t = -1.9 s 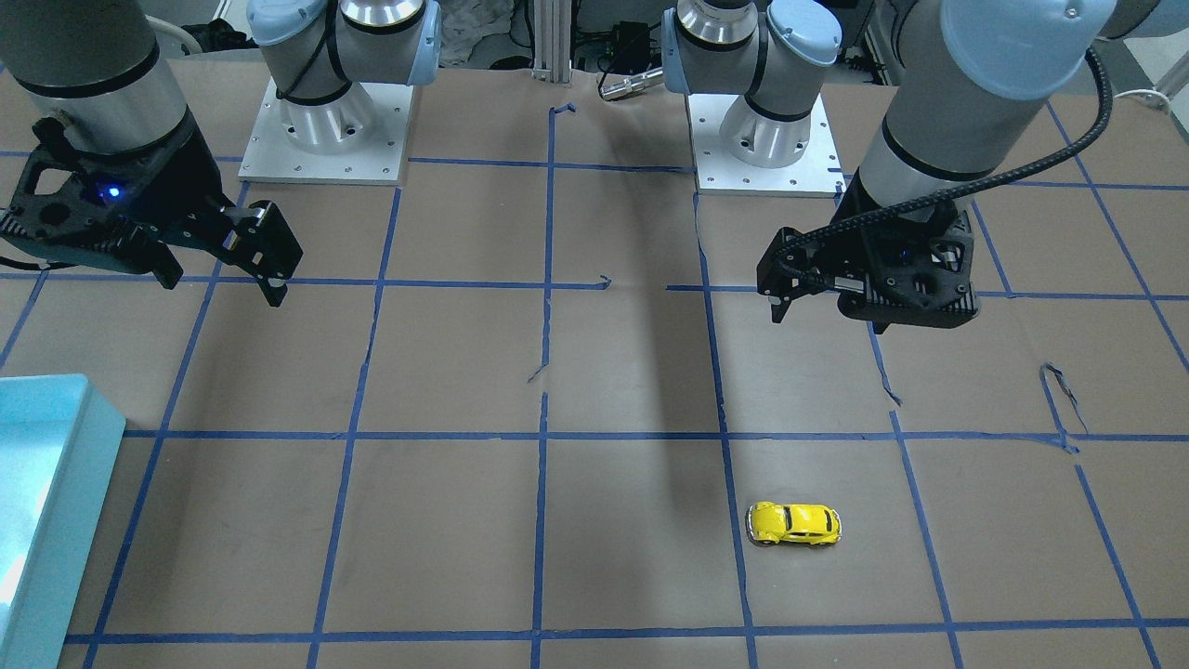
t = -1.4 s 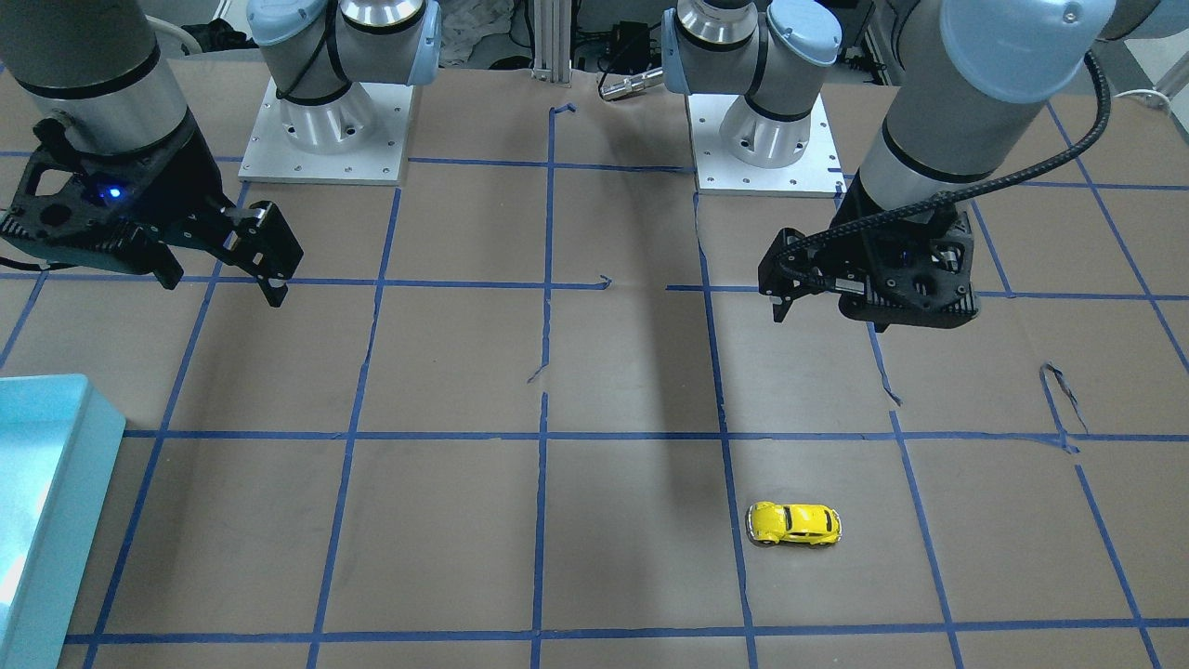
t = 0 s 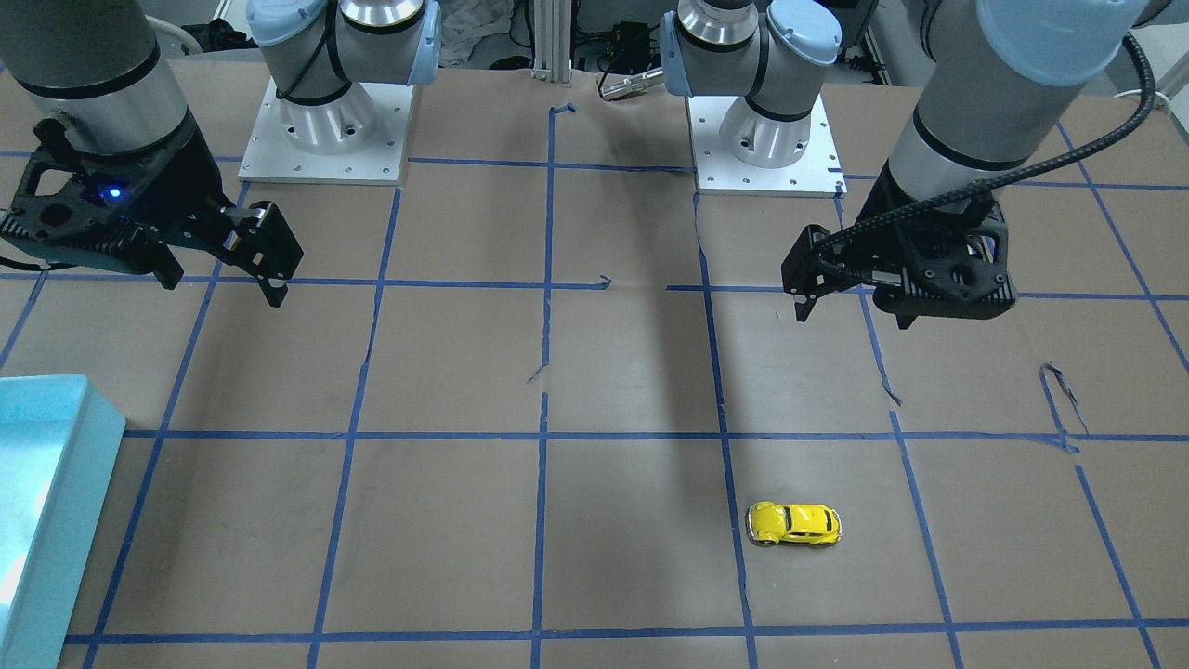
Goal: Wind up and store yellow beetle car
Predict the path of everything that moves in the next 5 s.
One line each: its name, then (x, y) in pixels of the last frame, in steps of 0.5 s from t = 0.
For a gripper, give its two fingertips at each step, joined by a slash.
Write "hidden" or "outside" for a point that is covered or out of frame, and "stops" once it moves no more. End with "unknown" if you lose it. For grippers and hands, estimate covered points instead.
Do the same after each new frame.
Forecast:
robot's left gripper: (893, 322)/(802, 317) (885, 323)/(796, 317) (883, 323)/(794, 317) (882, 317)/(793, 311) (881, 317)/(792, 312) (878, 318)/(790, 313) (875, 320)/(787, 315) (874, 331)/(787, 326) (875, 356)/(797, 376) (850, 420)/(810, 477) (809, 478)/(796, 546)

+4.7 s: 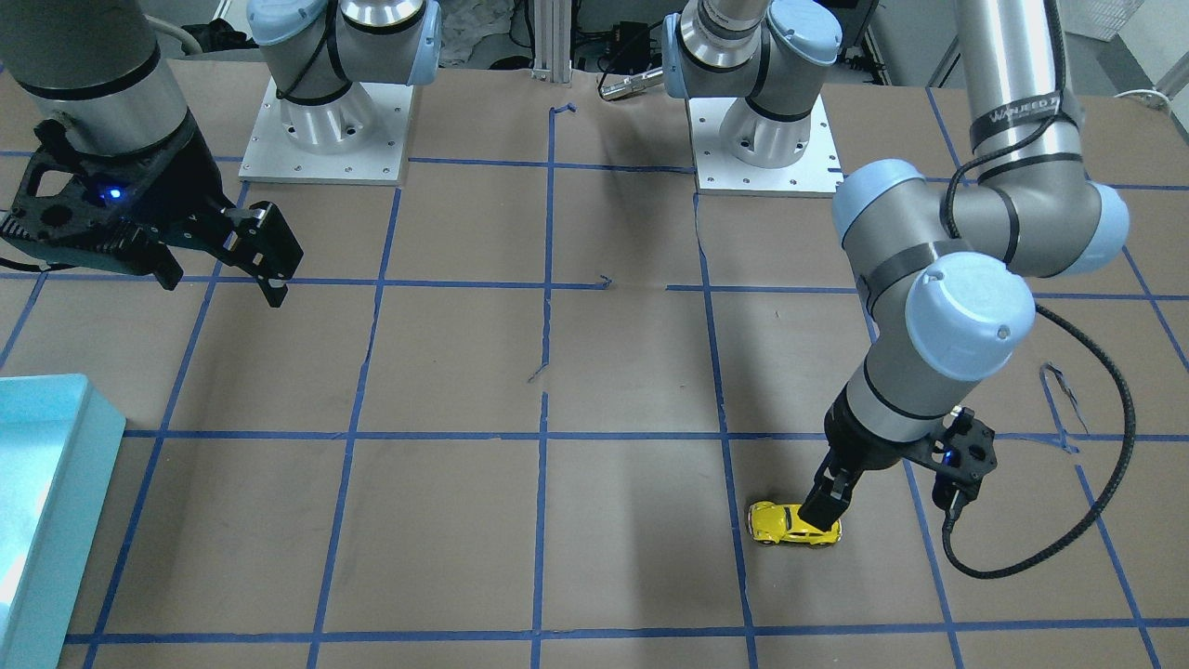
yellow beetle toy car: (793, 524) (793, 524) (793, 524) (793, 525) (792, 527) (771, 529) (708, 534) (689, 537) (690, 539) (716, 543) (770, 548)
robot's left gripper: (836, 448)/(808, 512) (805, 484)/(796, 553) (826, 488)/(825, 557) (809, 490)/(816, 560) (798, 496)/(804, 559) (794, 515)/(797, 548) (724, 523)/(730, 558) (666, 517)/(669, 552) (677, 522)/(679, 557) (719, 530)/(722, 564) (774, 533)/(777, 567)

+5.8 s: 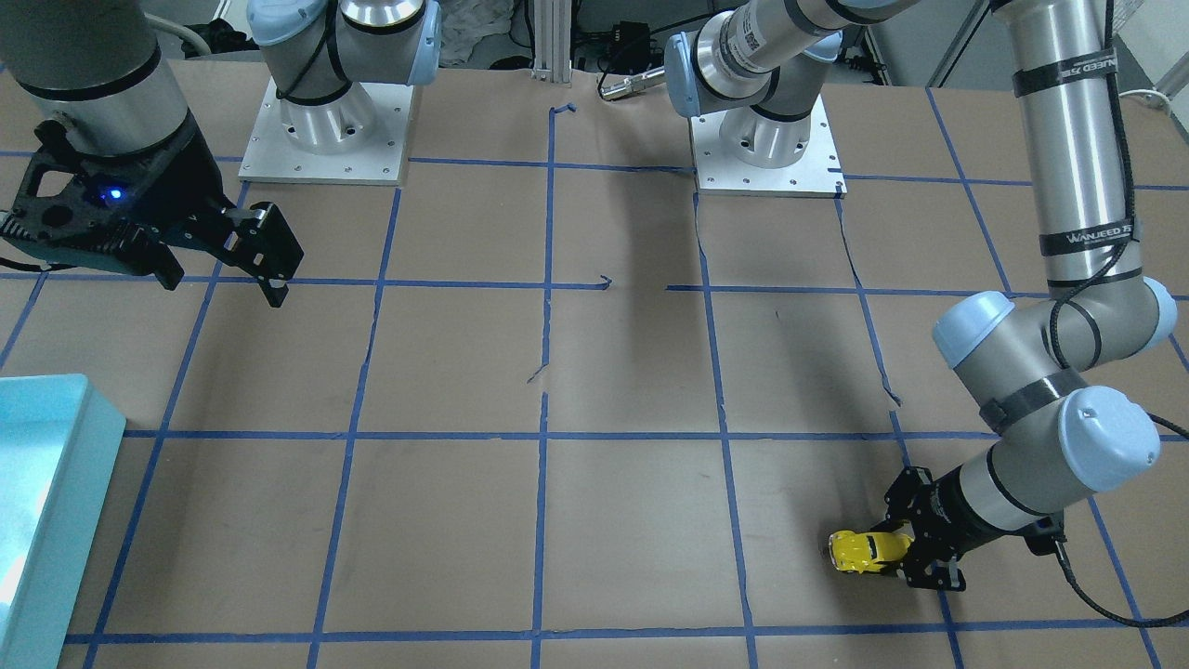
yellow beetle toy car: (873, 552) (865, 555) (853, 560) (841, 566) (819, 567) (783, 562) (747, 558) (783, 558) (824, 559) (862, 559) (893, 555)
robot's left gripper: (875, 535)/(884, 570) (876, 520)/(898, 587) (870, 523)/(891, 589) (862, 545)/(873, 577) (792, 549)/(803, 583) (739, 538)/(745, 571) (748, 539)/(753, 572) (775, 541)/(778, 573) (825, 542)/(828, 573) (867, 540)/(875, 572) (900, 537)/(911, 569)

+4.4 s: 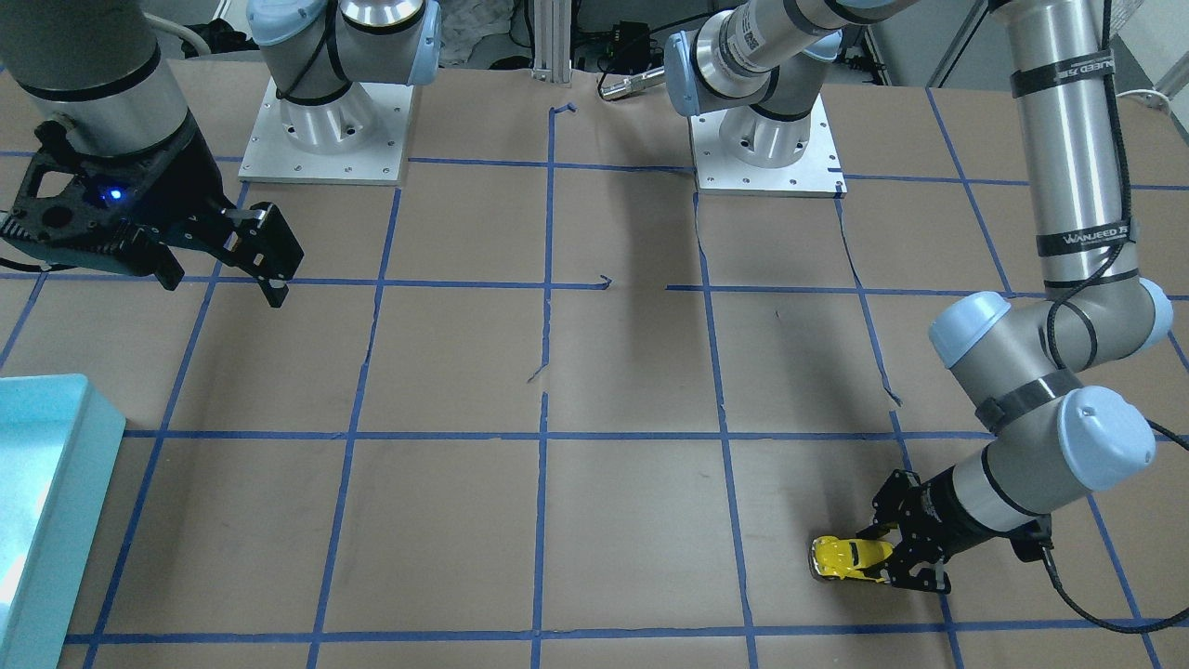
yellow beetle toy car: (856, 559) (887, 555) (907, 553) (781, 563) (638, 575) (394, 592) (151, 609) (137, 610) stops
robot's left gripper: (860, 541)/(867, 572) (893, 538)/(904, 570) (916, 536)/(929, 567) (921, 528)/(947, 580) (929, 521)/(960, 591) (928, 517)/(910, 580) (917, 490)/(853, 524) (929, 393)/(843, 400) (949, 332)/(856, 329) (930, 301)/(838, 296) (923, 292)/(831, 286)
robot's right gripper: (278, 298)/(182, 283) (278, 298)/(182, 282) (278, 298)/(182, 282) (278, 298)/(182, 282) (277, 298)/(182, 282) (278, 298)/(182, 282) (276, 303)/(176, 299) (214, 363)/(119, 407) (145, 478)/(70, 554) (126, 548)/(84, 634) (143, 574)/(115, 657)

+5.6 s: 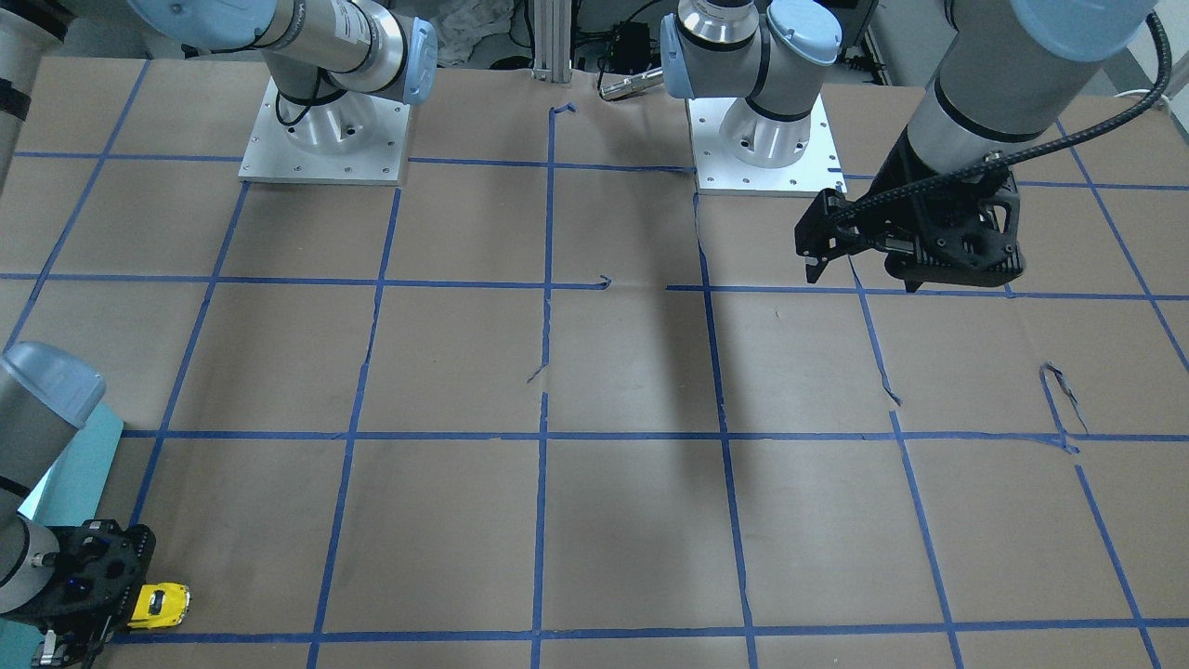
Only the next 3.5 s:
yellow beetle toy car: (137, 608) hidden hidden hidden hidden (4, 509) stops
robot's right gripper: (136, 585)/(123, 627) (95, 528)/(78, 572) outside outside outside outside (15, 388)/outside (237, 325)/(141, 390)

